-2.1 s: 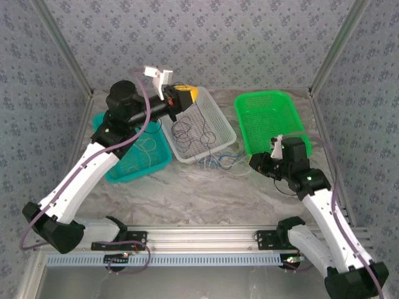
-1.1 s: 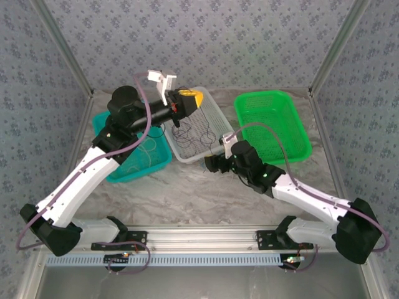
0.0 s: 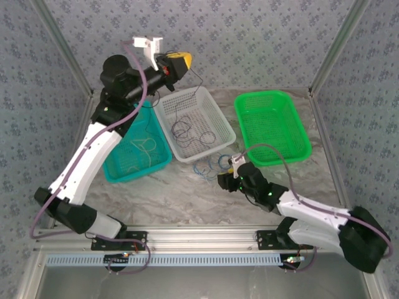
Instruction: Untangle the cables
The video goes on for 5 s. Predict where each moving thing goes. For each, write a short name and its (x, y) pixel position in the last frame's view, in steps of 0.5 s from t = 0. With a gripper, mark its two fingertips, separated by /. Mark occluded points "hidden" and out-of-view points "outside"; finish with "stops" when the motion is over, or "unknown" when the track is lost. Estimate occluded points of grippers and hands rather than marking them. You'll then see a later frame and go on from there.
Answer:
dark purple cable: (176, 91) (190, 84) (185, 107) (191, 120) (195, 129) stops
long white cable: (223, 170) (224, 174) (224, 176) (224, 176) (224, 176) (224, 176) (225, 174) (224, 165) (219, 148) (216, 144) (214, 143)
robot's left gripper: (189, 56)/(189, 56) (192, 45)/(192, 45) (195, 65)/(195, 65) (194, 90)/(198, 90) (185, 103)/(202, 102) (174, 118)/(191, 117) (171, 119)/(187, 119) (168, 120)/(185, 120) (174, 119)/(190, 122) (186, 117)/(198, 126) (207, 124)/(214, 135)
robot's right gripper: (219, 175)/(229, 171) (229, 176)/(239, 173) (231, 178)/(242, 175) (233, 178)/(246, 175) (234, 178)/(248, 175) (230, 181)/(242, 178) (229, 182)/(237, 179) (233, 164)/(234, 164) (233, 134)/(234, 134) (226, 129)/(227, 129) (220, 129)/(221, 128)

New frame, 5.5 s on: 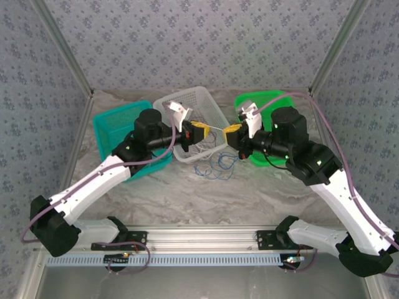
long white cable: (212, 142) (207, 139) (210, 136) (210, 133) (207, 129) (190, 124) (156, 125) (139, 139) (135, 156) stops
robot's left gripper: (208, 128)/(208, 128) (206, 126)/(206, 126) (211, 124)/(211, 124) (213, 126)/(214, 126) (209, 112)/(209, 112) (195, 107)/(195, 107) (155, 98)/(155, 98) (127, 119)/(127, 119) (113, 139)/(132, 127) (120, 141)/(140, 129) (125, 139)/(145, 129)
robot's right gripper: (224, 132)/(225, 132) (225, 136)/(235, 130) (217, 147)/(234, 138) (214, 139)/(230, 133) (222, 160)/(236, 157) (225, 162)/(242, 159) (227, 162)/(245, 159) (227, 166)/(242, 164) (222, 179)/(235, 174) (218, 191)/(231, 184) (217, 188)/(229, 179)

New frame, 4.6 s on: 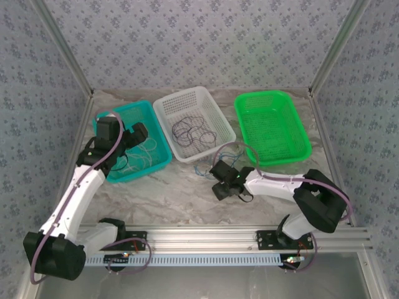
blue cable: (228, 161) (228, 161) (228, 161) (228, 161) (228, 161) (228, 161) (228, 161) (228, 161) (228, 161) (230, 163) (235, 169)
robot's left gripper: (121, 140)/(141, 129) (126, 138)/(146, 129) (130, 138)/(149, 128) (143, 136)/(162, 129) (152, 132)/(172, 128) (151, 130)/(172, 126) (150, 129)/(171, 125) (150, 130)/(170, 126) (151, 129)/(171, 126) (151, 129)/(172, 126) (175, 133)/(195, 136)
robot's right gripper: (219, 191)/(232, 183) (218, 187)/(230, 179) (221, 179)/(225, 177) (225, 174)/(227, 173) (223, 182)/(233, 176) (220, 186)/(230, 179) (219, 186)/(228, 180) (222, 181)/(233, 175) (221, 178)/(229, 173) (224, 173)/(225, 173) (235, 154)/(235, 154)

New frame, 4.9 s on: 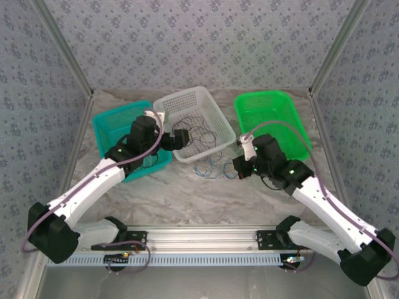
blue cable: (234, 169) (239, 170) (233, 171) (233, 171) (233, 171) (233, 171) (233, 171) (230, 170) (230, 165) (229, 158) (229, 154)
robot's left gripper: (166, 132)/(186, 133) (203, 137)/(219, 148) (210, 134)/(225, 146) (198, 136)/(215, 148) (193, 137)/(212, 148) (191, 136)/(210, 146) (190, 136)/(208, 147) (186, 136)/(205, 146) (185, 136)/(205, 146) (196, 139)/(214, 149) (216, 146)/(227, 153)
robot's right gripper: (234, 161)/(234, 161) (239, 131)/(239, 131) (254, 117)/(255, 117) (266, 134)/(274, 135) (256, 136)/(272, 138) (237, 177)/(251, 180) (235, 173)/(245, 176) (233, 173)/(236, 174) (238, 171)/(239, 171) (237, 159)/(239, 158) (234, 160)/(235, 159)

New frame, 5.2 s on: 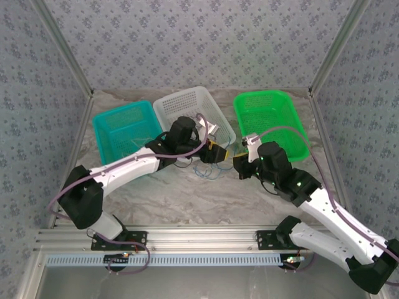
blue cable: (229, 153) (224, 144) (223, 137) (227, 135) (232, 134) (249, 129) (269, 128) (266, 145) stops
robot's left gripper: (222, 149)/(228, 154) (217, 141)/(217, 141) (210, 131)/(210, 131) (216, 126)/(216, 126) (220, 131)/(220, 131) (211, 137)/(221, 137) (184, 138)/(204, 138) (175, 141)/(196, 140) (167, 142)/(189, 140) (166, 144)/(187, 142) (165, 144)/(186, 143)
robot's right gripper: (233, 158)/(235, 157) (243, 151)/(245, 151) (250, 157)/(251, 158) (237, 146)/(247, 151) (235, 139)/(239, 141) (253, 128)/(253, 128) (283, 128)/(283, 128) (270, 135)/(282, 145) (245, 136)/(259, 142) (221, 171)/(232, 174) (216, 174)/(225, 176)

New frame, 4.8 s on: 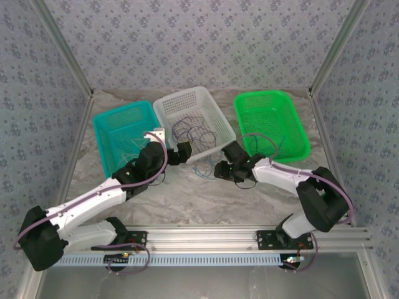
light blue cable: (209, 168) (209, 168) (212, 168) (220, 164) (224, 157) (224, 154) (223, 152) (224, 149) (231, 143) (244, 135) (256, 126)
short white cable: (206, 168) (206, 168) (210, 172) (220, 173) (226, 171) (226, 169) (225, 169) (225, 170) hidden hidden hidden
robot's left gripper: (165, 144)/(187, 142) (164, 145)/(186, 143) (164, 147)/(185, 145) (176, 152)/(196, 152) (194, 144)/(210, 148) (196, 142)/(212, 147) (211, 154)/(225, 161) (223, 150)/(237, 160) (231, 158)/(240, 165) (226, 169)/(234, 174) (217, 177)/(225, 182)
robot's right gripper: (218, 173)/(227, 175) (215, 173)/(222, 175) (218, 169)/(219, 169) (232, 157)/(232, 157) (234, 151)/(234, 151) (233, 143)/(233, 143) (232, 143)/(232, 142) (230, 140)/(231, 140) (233, 139)/(234, 139) (251, 130)/(251, 130) (274, 120)/(275, 120)

